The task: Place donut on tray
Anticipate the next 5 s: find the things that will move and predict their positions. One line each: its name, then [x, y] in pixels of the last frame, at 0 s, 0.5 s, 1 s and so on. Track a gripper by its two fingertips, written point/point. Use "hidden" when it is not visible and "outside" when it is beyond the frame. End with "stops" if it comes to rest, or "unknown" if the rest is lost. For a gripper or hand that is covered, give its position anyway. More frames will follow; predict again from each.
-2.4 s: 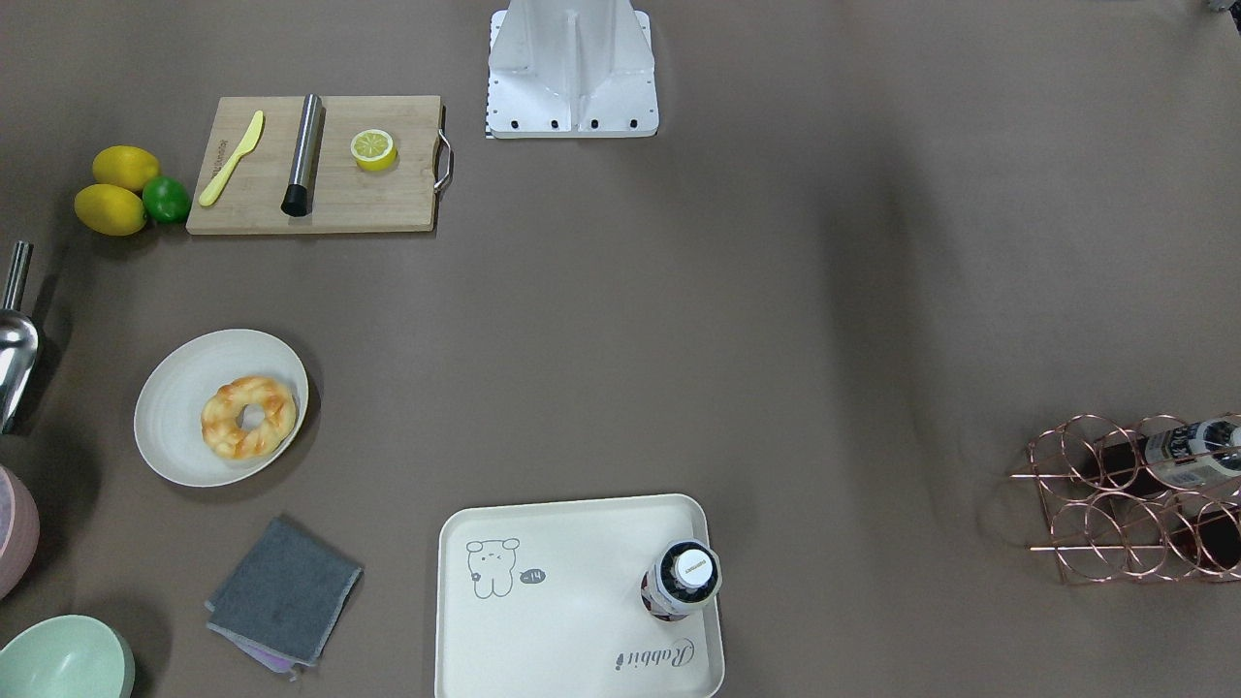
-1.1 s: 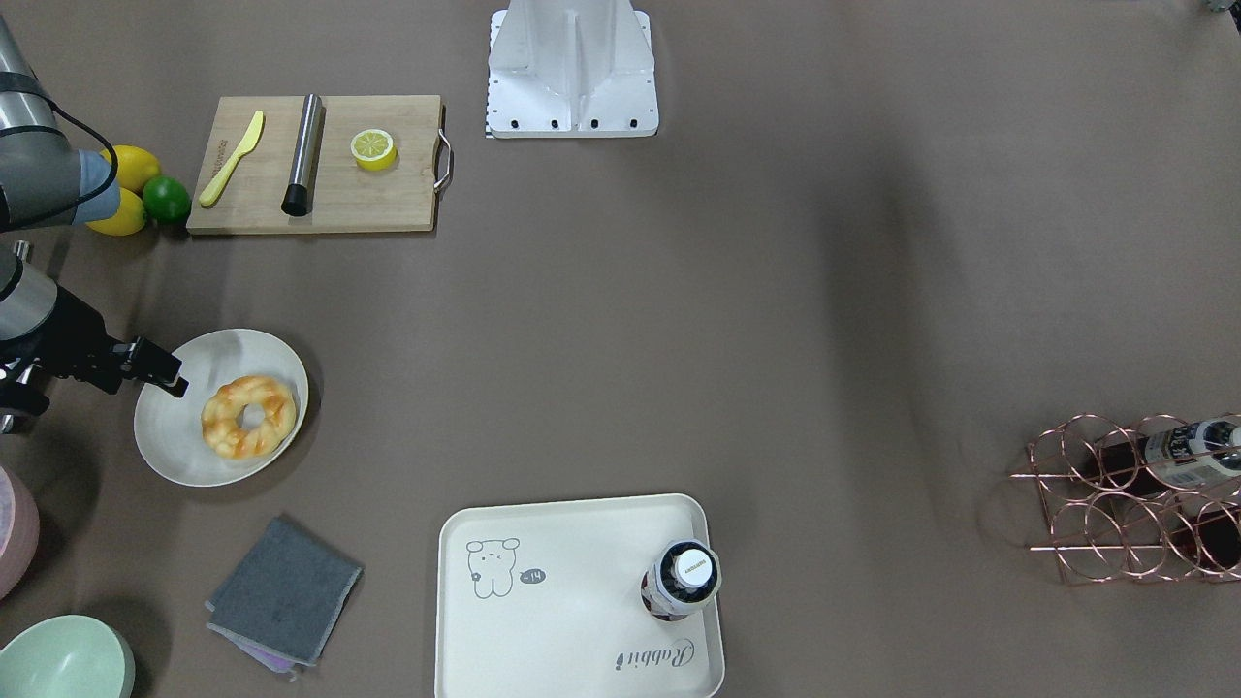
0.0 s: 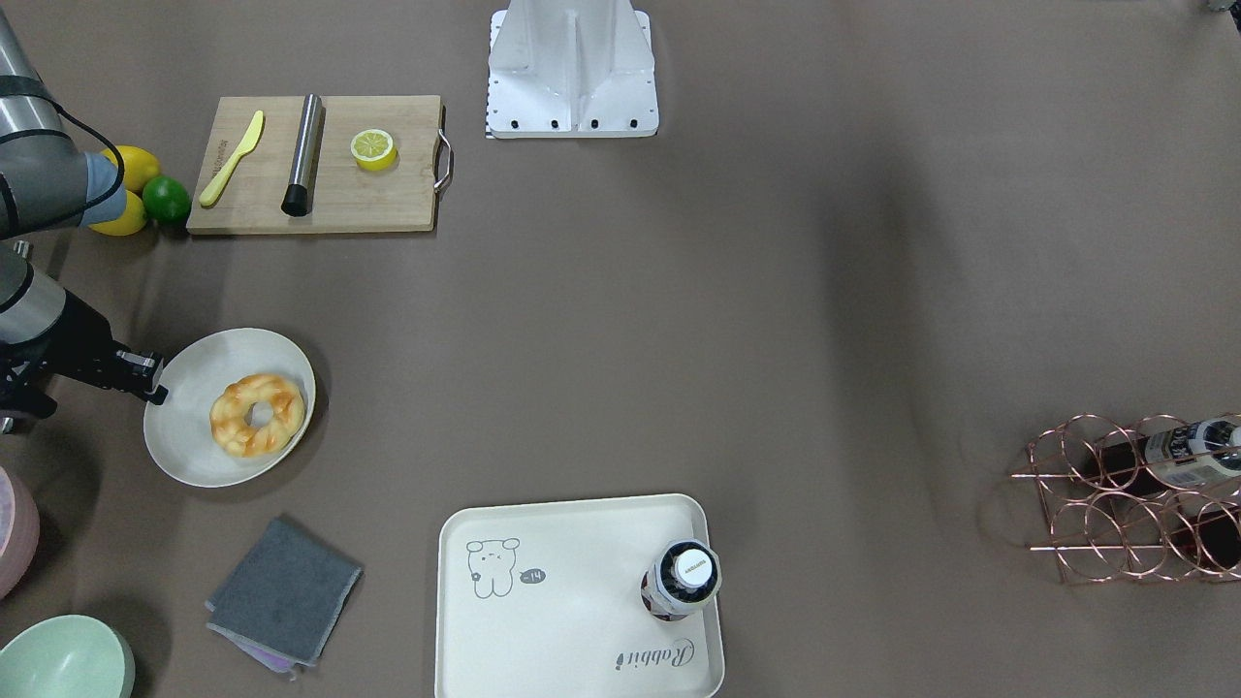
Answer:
round white plate: [231, 407] [262, 402] [323, 455] [387, 512] [445, 559] [487, 574] [528, 589] [546, 596] stops
golden glazed donut: [258, 415] [291, 413] [352, 467] [416, 524] [474, 570] [514, 586] [554, 602] [567, 612] [562, 617] stops
black robot gripper: [163, 397]/[157, 396] [188, 388]/[182, 388] [248, 437]/[243, 435] [309, 489]/[305, 486] [367, 530]/[363, 526] [414, 538]/[410, 535] [460, 547]/[456, 543] [464, 552]/[459, 545] [440, 553]/[432, 542] [421, 554]/[411, 539] outside

